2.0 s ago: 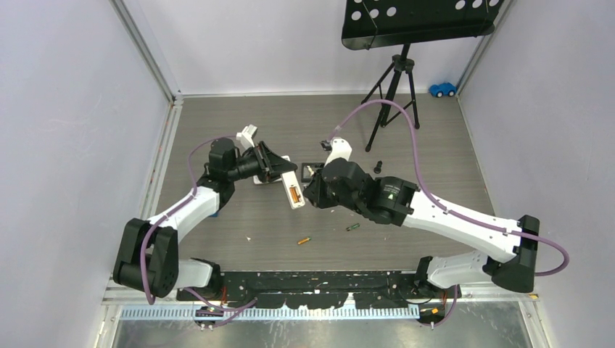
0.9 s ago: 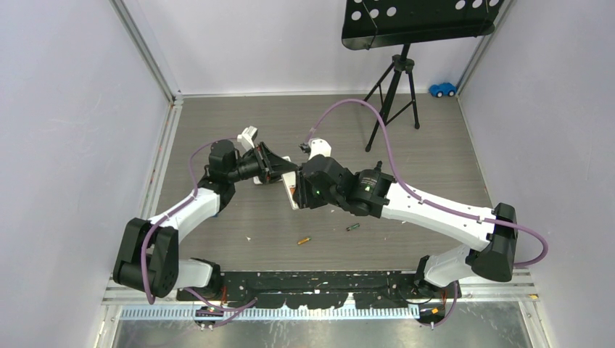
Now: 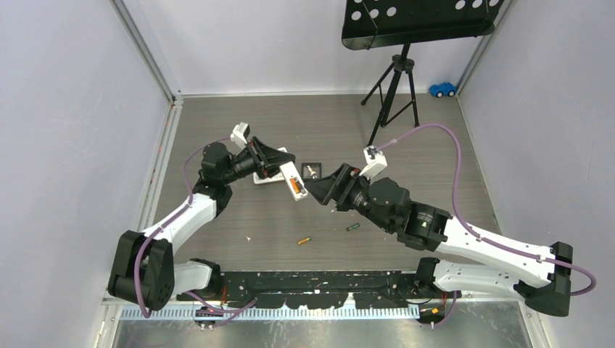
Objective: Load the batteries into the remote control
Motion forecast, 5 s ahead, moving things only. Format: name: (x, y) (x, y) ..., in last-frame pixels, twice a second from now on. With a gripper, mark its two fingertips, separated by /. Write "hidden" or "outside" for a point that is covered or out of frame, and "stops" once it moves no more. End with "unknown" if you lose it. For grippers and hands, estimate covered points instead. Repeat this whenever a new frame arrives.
white remote with open battery compartment: (292, 178) (289, 171) (288, 171) (288, 170) (286, 171) (285, 172) (286, 176) (285, 185) (281, 186) (276, 189) (276, 189)
robot's left gripper: (294, 160)/(294, 156) (290, 153)/(290, 149) (290, 151)/(288, 147) (289, 153)/(288, 149) (288, 154)/(287, 150) (286, 154)/(285, 150) (287, 152)/(287, 149) (288, 160)/(289, 159) (282, 162)/(284, 161) (280, 165)/(282, 164) (278, 175)/(283, 171)
robot's right gripper: (306, 184)/(323, 187) (301, 184)/(312, 190) (298, 179)/(303, 184) (299, 176)/(302, 181) (297, 176)/(299, 179) (295, 176)/(297, 179) (299, 181)/(305, 185) (309, 182)/(321, 183) (279, 181)/(298, 173) (273, 196)/(287, 186) (279, 197)/(288, 187)

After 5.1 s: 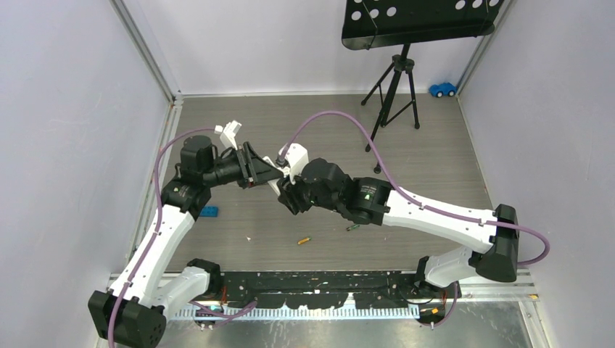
white remote with open battery compartment: (276, 188) (271, 191) (270, 194) (281, 198) (292, 198) (295, 202) stops
robot's left gripper: (279, 175)/(283, 173) (278, 179)/(281, 178) (255, 181)/(260, 180) (283, 196)/(286, 193) (293, 190)/(296, 186) (280, 202)/(292, 189) (261, 215)/(280, 197) (258, 203)/(279, 189) (265, 201)/(286, 189) (276, 199)/(296, 188) (292, 200)/(308, 190)
robot's right gripper: (280, 197)/(290, 188) (281, 204)/(296, 185) (317, 189)/(339, 182) (335, 190)/(355, 187) (330, 201)/(349, 199) (319, 202)/(336, 204) (324, 189)/(343, 187) (333, 196)/(348, 190) (336, 197)/(344, 193) (338, 198)/(343, 195) (342, 201)/(348, 198)

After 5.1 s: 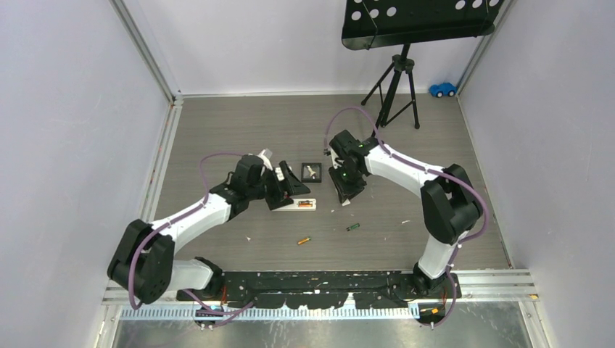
small white battery cover: (343, 197) (327, 204) (322, 202) (317, 200) (314, 182) (312, 170) (310, 167) (309, 167) (311, 175) (310, 200) (306, 203)
robot's left gripper: (294, 201)/(309, 190) (308, 199)/(318, 190) (312, 195)/(318, 190) (315, 195)/(315, 194) (311, 179)/(311, 179) (307, 165)/(307, 164) (305, 163)/(305, 162) (305, 161)/(305, 161) (297, 174)/(306, 166) (263, 197)/(278, 189) (259, 211)/(271, 206)
robot's right gripper: (342, 201)/(348, 199) (325, 206)/(330, 203) (319, 206)/(323, 203) (316, 204)/(322, 200) (317, 189)/(331, 190) (319, 161)/(321, 167) (320, 160)/(321, 169) (313, 166)/(314, 170) (317, 173)/(317, 173) (314, 200)/(315, 200) (307, 200)/(307, 200)

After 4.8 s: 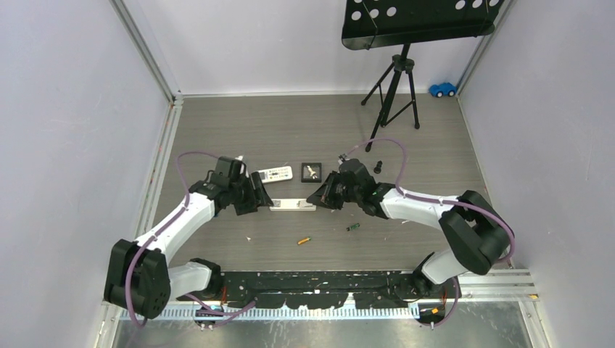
robot's right gripper: (309, 201)/(309, 201) (306, 201)/(306, 201) (307, 200)/(307, 200) (308, 203)/(312, 204) (309, 203)/(316, 205) (313, 206)/(320, 207) (311, 205)/(322, 207) (310, 205)/(321, 208) (312, 207)/(319, 209) (313, 208)/(316, 209) (313, 204)/(314, 205)

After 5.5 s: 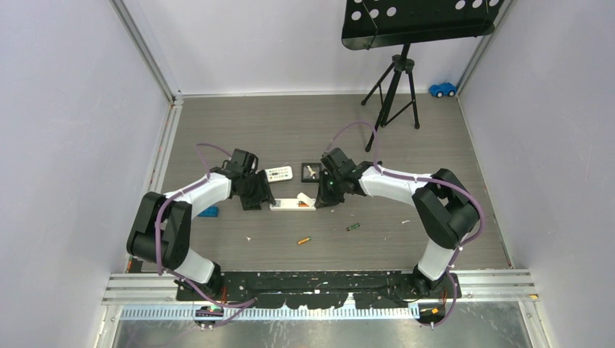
robot's left gripper: (261, 207)/(274, 202) (261, 207)/(274, 202) (262, 205)/(274, 201) (263, 205)/(274, 201) (262, 205)/(274, 201) (259, 203)/(271, 199) (257, 202)/(271, 197) (257, 202)/(271, 197) (257, 202)/(271, 197) (258, 199)/(275, 193) (280, 200)/(293, 192)
robot's right gripper: (316, 206)/(318, 206) (304, 199)/(317, 195) (299, 196)/(308, 189) (299, 200)/(302, 198) (299, 201)/(301, 199) (294, 212)/(308, 206) (296, 214)/(315, 212) (297, 212)/(312, 211) (299, 211)/(306, 209) (304, 211)/(311, 208) (299, 213)/(305, 208)

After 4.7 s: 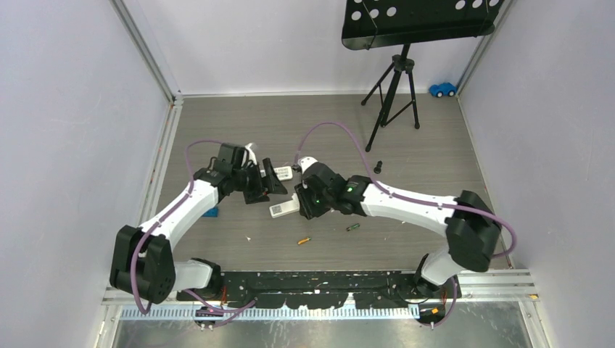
small white battery cover: (297, 201) (295, 203) (293, 205) (293, 203) (294, 195) (290, 184) (286, 173) (304, 195) (307, 203) stops
robot's left gripper: (270, 198)/(286, 191) (280, 199)/(292, 190) (284, 198)/(293, 191) (291, 203)/(292, 202) (290, 190)/(290, 190) (286, 172)/(287, 172) (282, 171)/(283, 170) (268, 193)/(281, 182) (264, 212)/(269, 210) (276, 220)/(277, 219) (276, 218)/(277, 217)
robot's right gripper: (302, 212)/(309, 208) (299, 214)/(305, 209) (299, 218)/(304, 213) (295, 218)/(300, 213) (302, 200)/(317, 198) (295, 177)/(299, 181) (292, 174)/(292, 174) (311, 183)/(312, 183) (310, 200)/(310, 200) stops

